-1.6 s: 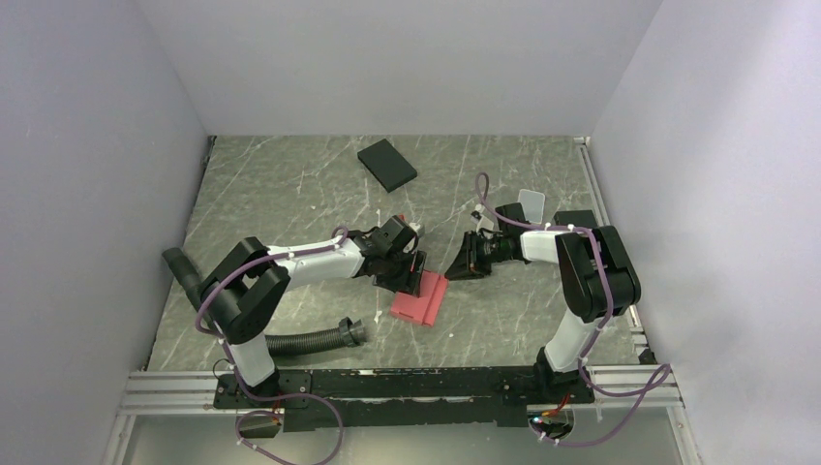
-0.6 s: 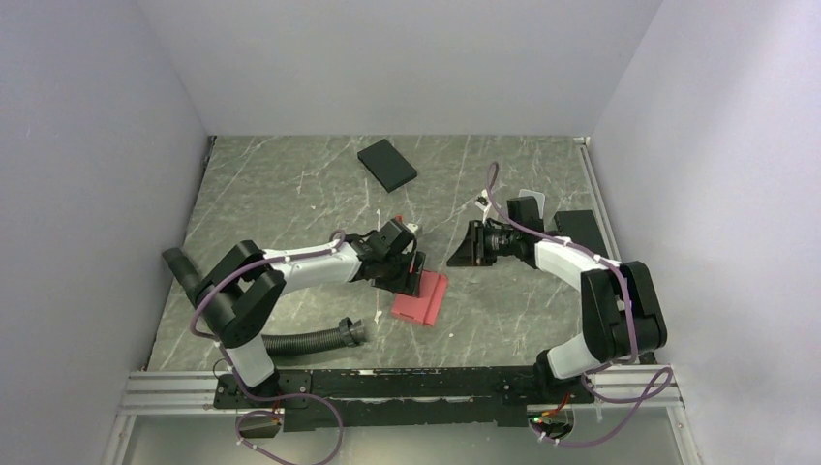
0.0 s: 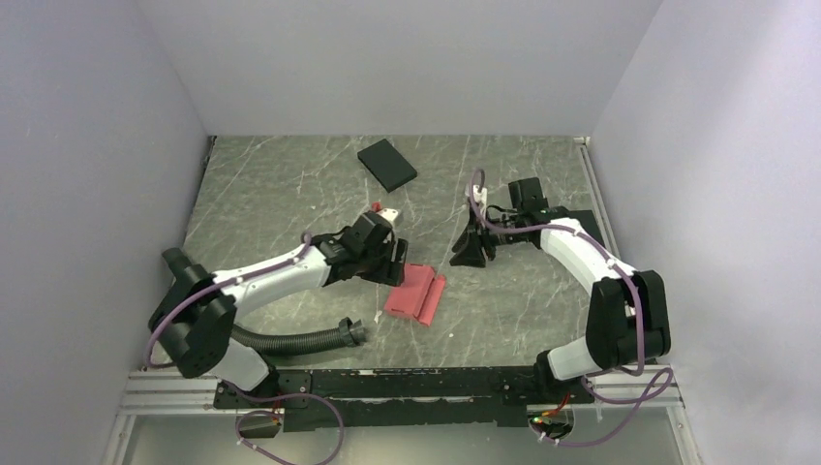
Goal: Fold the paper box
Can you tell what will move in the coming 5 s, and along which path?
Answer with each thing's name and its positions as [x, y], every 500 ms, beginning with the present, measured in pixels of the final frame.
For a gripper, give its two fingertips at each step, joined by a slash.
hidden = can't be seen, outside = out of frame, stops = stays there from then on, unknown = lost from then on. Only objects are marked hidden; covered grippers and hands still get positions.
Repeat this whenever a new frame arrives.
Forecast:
red paper box: [416, 294] [414, 294] [414, 294] [419, 293] [424, 292] [423, 287] [424, 282] stops
robot's left gripper: [378, 272]/[402, 278] [361, 284]/[383, 286] [366, 312]/[374, 311] [388, 320]/[392, 319] [390, 281]/[394, 279] [390, 256]/[395, 255] [375, 286]/[383, 284] [389, 295]/[400, 288] [394, 295]/[402, 285] [395, 294]/[403, 283] [394, 289]/[402, 277]
robot's right gripper: [450, 262]/[452, 250] [430, 298]/[410, 275] [424, 297]/[418, 291] [422, 299]/[418, 294] [417, 298]/[415, 292] [412, 292]/[412, 286] [415, 282]/[416, 277] stops

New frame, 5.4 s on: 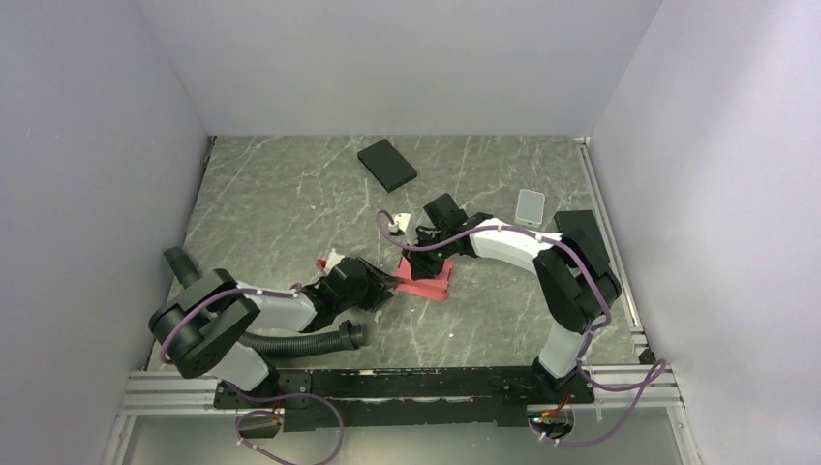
robot's left gripper: [390, 292]/[398, 280] [387, 292]/[396, 280] [385, 291]/[396, 282] [385, 292]/[396, 283] [379, 281]/[391, 272] [391, 263]/[404, 257] [397, 267]/[403, 265] stops
robot's right gripper: [413, 278]/[414, 274] [412, 278]/[414, 272] [414, 277]/[418, 265] [420, 264]/[422, 256] [420, 273]/[421, 269] [419, 273]/[421, 269] [420, 275]/[424, 267] [441, 254]/[451, 247] [443, 263]/[456, 260] stops

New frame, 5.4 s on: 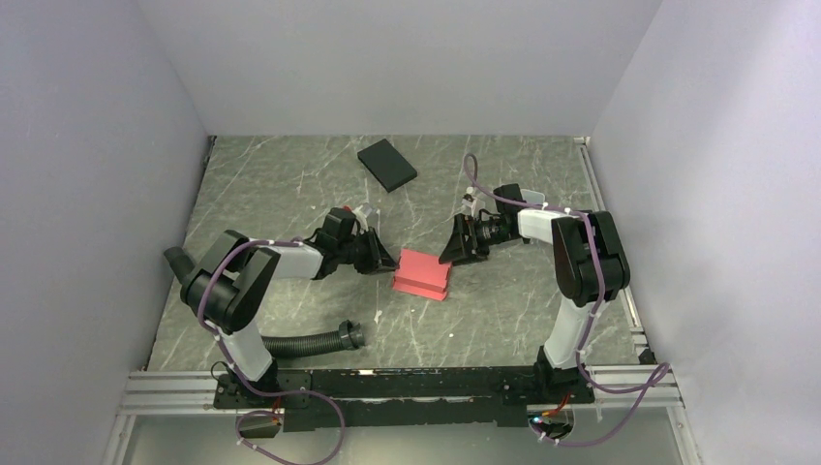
red paper box: [422, 275] [421, 275] [419, 275] [417, 275] [417, 275] [416, 275] [416, 275] [418, 267] [433, 228] [443, 206] [444, 198]
robot's left gripper: [394, 268]/[396, 267] [392, 268]/[394, 268] [390, 269]/[392, 268] [389, 270]/[390, 269] [388, 270]/[389, 269] [388, 270]/[389, 269] [388, 271]/[389, 270] [376, 272]/[382, 269] [345, 220]/[364, 223] [379, 226]/[390, 234] [386, 218]/[391, 224]
robot's right gripper: [439, 260]/[452, 263] [438, 260]/[451, 264] [437, 260]/[449, 266] [434, 260]/[446, 267] [433, 259]/[445, 267] [431, 257]/[440, 269] [422, 264]/[427, 272] [422, 265]/[424, 269] [444, 221]/[445, 221] [456, 193]/[455, 193] [459, 191]/[457, 191]

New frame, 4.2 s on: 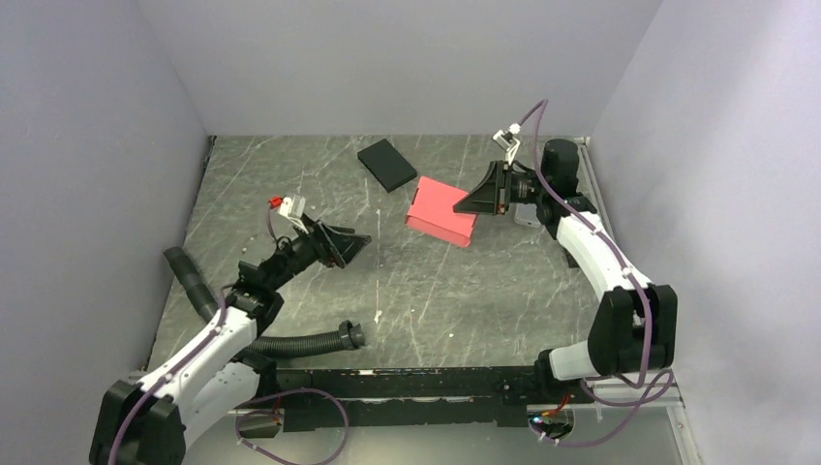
robot's left gripper: [353, 230]/[369, 236] [394, 225]/[401, 234] [375, 213]/[379, 217] [386, 201]/[392, 203] [393, 198]/[396, 198] [399, 201]/[398, 198] [404, 202]/[402, 200] stops

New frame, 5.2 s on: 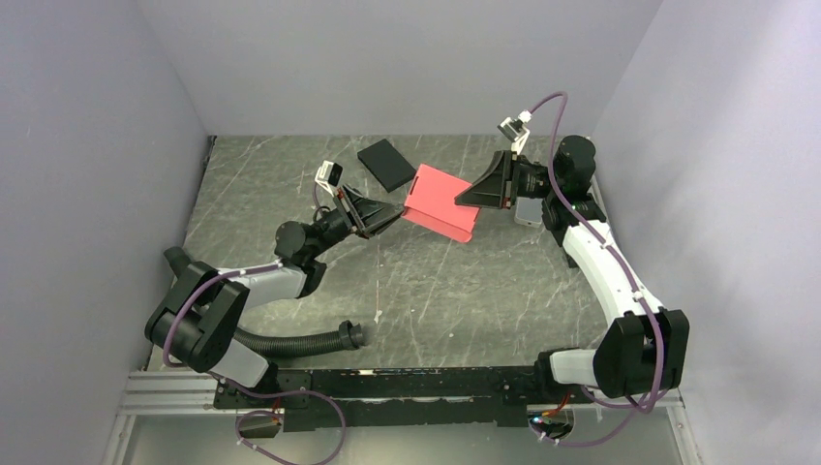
red paper box: [443, 203] [441, 202] [440, 201] [440, 200] [440, 202] [440, 203] [438, 203] [435, 203] [431, 205] [429, 210] [428, 218]
robot's right gripper: [455, 199]/[454, 198] [454, 198]/[454, 197] [454, 197]/[454, 196] [455, 196]/[454, 195] [454, 198]/[454, 197] [453, 200]/[453, 198] [450, 204]/[451, 200] [448, 206]/[449, 201] [441, 209]/[444, 202] [435, 217]/[439, 209] [433, 226]/[437, 217]

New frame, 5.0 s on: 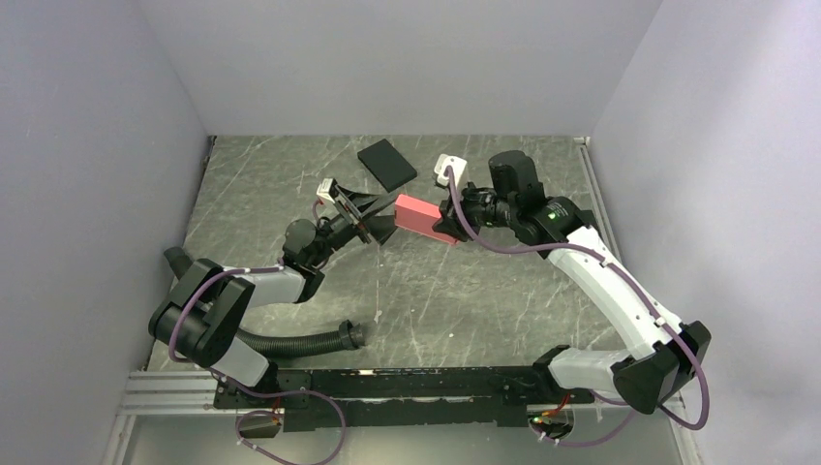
robot's right gripper: [434, 227]/[437, 218] [433, 231]/[437, 222] [433, 235]/[436, 226] [433, 236]/[436, 227] [432, 225]/[441, 198] [465, 240]/[472, 205] [457, 239]/[459, 200] [446, 226]/[447, 209] [444, 220]/[445, 209] [441, 223]/[442, 214] [440, 226]/[441, 218]

